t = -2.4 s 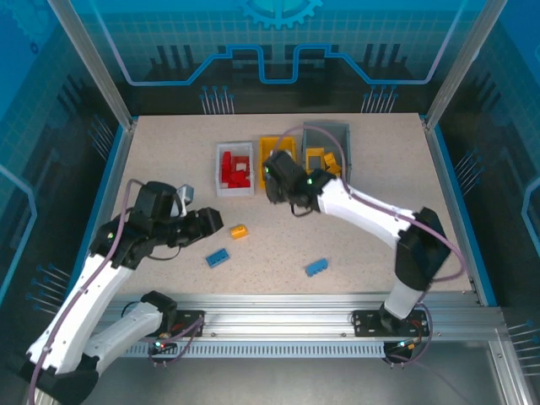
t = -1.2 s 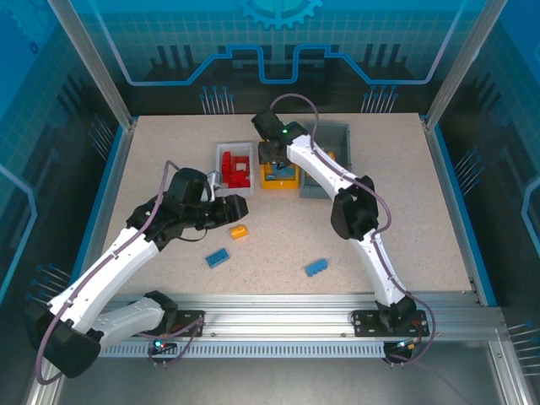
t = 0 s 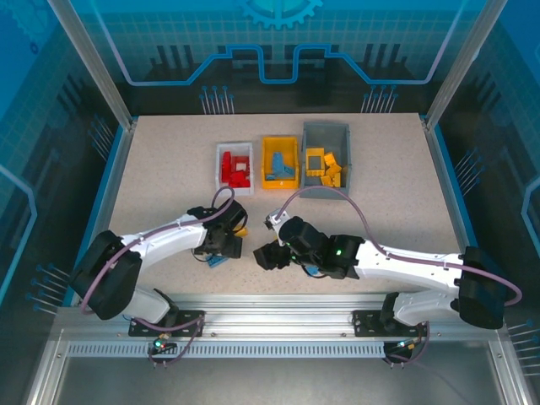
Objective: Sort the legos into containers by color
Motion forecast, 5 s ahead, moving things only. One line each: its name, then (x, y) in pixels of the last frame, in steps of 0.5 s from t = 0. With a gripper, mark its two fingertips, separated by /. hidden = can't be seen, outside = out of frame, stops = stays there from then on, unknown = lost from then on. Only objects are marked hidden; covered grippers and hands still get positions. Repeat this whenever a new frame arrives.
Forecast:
wide blue lego brick: (218, 258) (220, 260) (227, 251) (261, 194) (281, 162) (284, 160) stops
yellow lego brick: (239, 231) (239, 231) (239, 231) (239, 231) (239, 231) (239, 231) (239, 231) (239, 231) hidden hidden (289, 170)
robot's left gripper: (208, 249)/(233, 252) (213, 261)/(231, 261) (224, 249)/(233, 249) (272, 176)/(281, 175) (281, 150)/(290, 149) (281, 154)/(293, 152) (247, 148)/(263, 144) (198, 227)/(214, 220) (190, 242)/(205, 235) (191, 245)/(206, 237) (237, 225)/(253, 221)
robot's right gripper: (257, 251)/(275, 239) (258, 249)/(276, 238) (267, 241)/(284, 231) (298, 184)/(319, 182) (291, 169)/(311, 169) (291, 170)/(311, 169) (255, 213)/(275, 201) (240, 240)/(252, 218) (233, 231)/(241, 215) (236, 228)/(241, 221) (294, 175)/(303, 172)

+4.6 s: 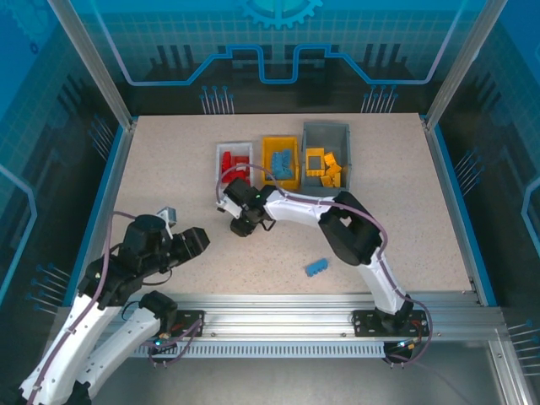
yellow lego brick: hidden (289, 170) hidden hidden (314, 181) stops
long blue lego brick: (316, 267) (316, 267) (316, 267) (316, 267) (316, 267) hidden hidden hidden (277, 163) (285, 166) (288, 167)
robot's left gripper: (192, 245)/(207, 237) (248, 223)/(264, 220) (292, 227)/(310, 231) (294, 230)/(314, 237) (289, 218)/(312, 225) (309, 245)/(328, 264) (309, 262)/(319, 275) (304, 238)/(310, 243) (275, 159)/(281, 159) (279, 161)/(291, 159) (267, 150)/(279, 148)
robot's right gripper: (238, 229)/(243, 222) (303, 171)/(312, 169) (319, 176)/(328, 176) (318, 181)/(329, 180) (319, 174)/(333, 174) (349, 197)/(373, 199) (355, 221)/(375, 224) (343, 218)/(363, 220) (288, 194)/(307, 188) (286, 191)/(306, 185) (298, 185)/(319, 181)

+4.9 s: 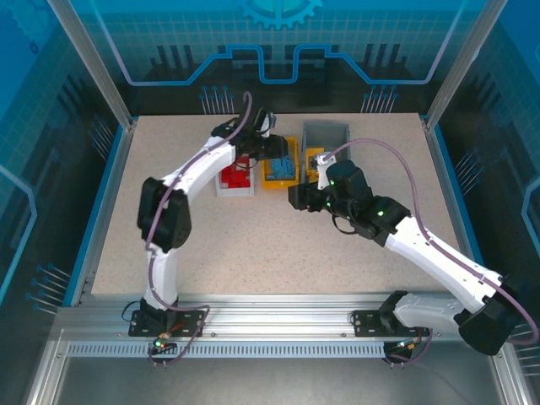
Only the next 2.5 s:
robot's left gripper: (273, 153)/(284, 151) (220, 194)/(241, 189) (179, 212)/(207, 200) (155, 213)/(186, 208) (169, 197)/(197, 194) (168, 192)/(197, 188)
robot's right gripper: (292, 188)/(312, 183) (319, 198)/(345, 193) (350, 204)/(384, 205) (369, 207)/(401, 209) (357, 194)/(386, 194) (352, 186)/(381, 184)

